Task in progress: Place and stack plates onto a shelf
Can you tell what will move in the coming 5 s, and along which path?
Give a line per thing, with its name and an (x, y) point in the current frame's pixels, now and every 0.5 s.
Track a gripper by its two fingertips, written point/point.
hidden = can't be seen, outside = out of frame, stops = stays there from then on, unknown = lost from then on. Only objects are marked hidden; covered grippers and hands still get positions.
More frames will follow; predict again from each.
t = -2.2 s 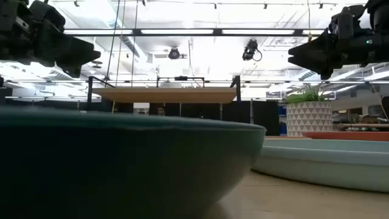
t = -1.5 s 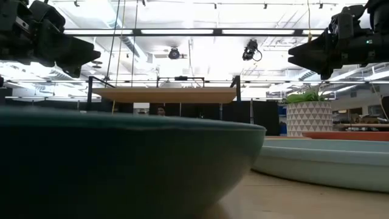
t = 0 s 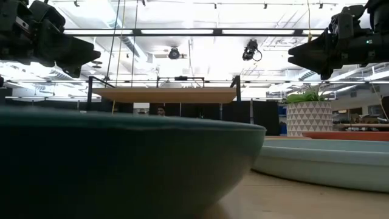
red-orange plate: (363, 137) (363, 137) (363, 137) (363, 137) (363, 137) (363, 137) (357, 136) (351, 134) (344, 132) (267, 72) (211, 63)
robot's left gripper: (100, 56)/(94, 50) (101, 41)/(95, 33) (101, 27)/(94, 18) (99, 20)/(92, 9) (100, 25)/(96, 16) (100, 30)/(96, 22) (100, 30)/(95, 23) (100, 31)/(95, 24) (100, 27)/(96, 19) (101, 32)/(96, 24) (101, 43)/(98, 37)
robot's right gripper: (288, 54)/(288, 61) (288, 54)/(288, 61) (288, 44)/(288, 53) (286, 67)/(286, 71) (305, 112)/(301, 111) (333, 119)/(331, 117) (334, 127)/(332, 126) (326, 137)/(324, 136) (324, 122)/(324, 122) (264, 63)/(264, 63) (219, 61)/(219, 61)

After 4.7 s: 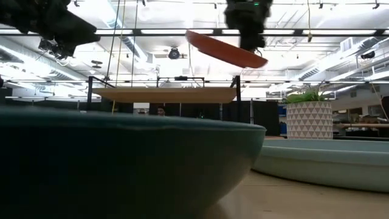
red-orange plate: (226, 50) (201, 72) (199, 80) (198, 83) stops
pink plate: hidden hidden hidden hidden hidden hidden hidden hidden (148, 60) (182, 38) (196, 58)
robot's left gripper: (101, 40)/(97, 33) (100, 40)/(96, 33) (98, 39)/(92, 31) (99, 50)/(93, 44) (78, 97)/(63, 94) (81, 114)/(61, 116) (81, 140)/(61, 146) (78, 144)/(78, 144) (87, 67)/(86, 66) (161, 24)/(161, 24) (185, 59)/(184, 59)
robot's right gripper: (241, 57)/(241, 57) (219, 72)/(219, 73) (221, 83)/(223, 84) (222, 60)/(225, 62) (205, 44)/(206, 46) (214, 55)/(216, 56) (223, 57)/(224, 59) (225, 67)/(226, 69) (244, 65)/(246, 66) (265, 82)/(268, 83) (268, 80)/(271, 80)

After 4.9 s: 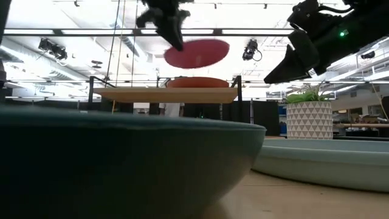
pink plate: (197, 54) (193, 77) (195, 82) stops
salmon plate: hidden hidden hidden hidden hidden hidden hidden hidden (155, 49) (147, 64) (138, 79)
robot's left gripper: (182, 52)/(182, 52) (183, 67)/(181, 68) (191, 48)/(184, 46) (185, 79)/(174, 80) (205, 123)/(195, 127) (202, 143)/(193, 147) (181, 132)/(180, 132) (162, 29)/(162, 29) (149, 48)/(149, 48) (143, 72)/(143, 72) (140, 77)/(140, 77)
robot's right gripper: (267, 81)/(270, 81) (270, 75)/(274, 76) (274, 82)/(277, 83) (274, 82)/(276, 83) (273, 81)/(276, 82) (275, 80)/(277, 82) (276, 80)/(277, 82) stops

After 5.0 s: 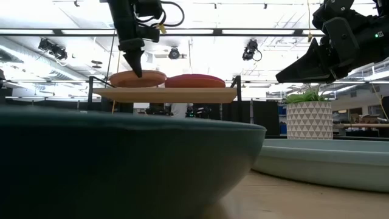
robot's left gripper: (140, 77)/(140, 77) (130, 79)/(130, 79) (138, 90)/(138, 90) (138, 84)/(138, 84) (145, 61)/(144, 61) (81, 84)/(78, 81) outside (12, 113)/outside (41, 132)/(41, 133) (46, 139)/(46, 140) (43, 139)/(43, 140)

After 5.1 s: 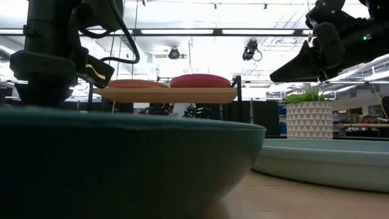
peach plate: hidden hidden hidden (108, 63) (142, 28) (129, 71) (132, 76) (135, 80) (137, 83) stops
robot's left gripper: (43, 139)/(42, 140) (50, 140)/(50, 141) (49, 149)/(49, 149) (108, 31)/(108, 31) (144, 19)/(144, 19) (126, 67)/(126, 67) (138, 73)/(138, 73) (140, 50)/(139, 47) (51, 70)/(31, 56) outside outside

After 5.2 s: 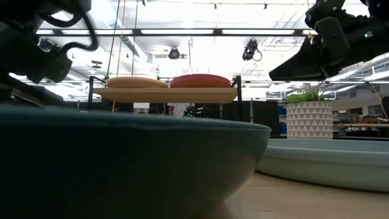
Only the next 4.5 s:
blue-grey plate: hidden (18, 35) (184, 26) (199, 55) (199, 63) (200, 75) stops
robot's left gripper: outside (29, 60)/(29, 60) (159, 34)/(159, 34) (175, 61)/(175, 61) (175, 67)/(176, 67) (174, 72)/(177, 70) (182, 53)/(185, 47) (169, 44)/(163, 36) (131, 105)/(127, 94) (129, 127)/(124, 113)

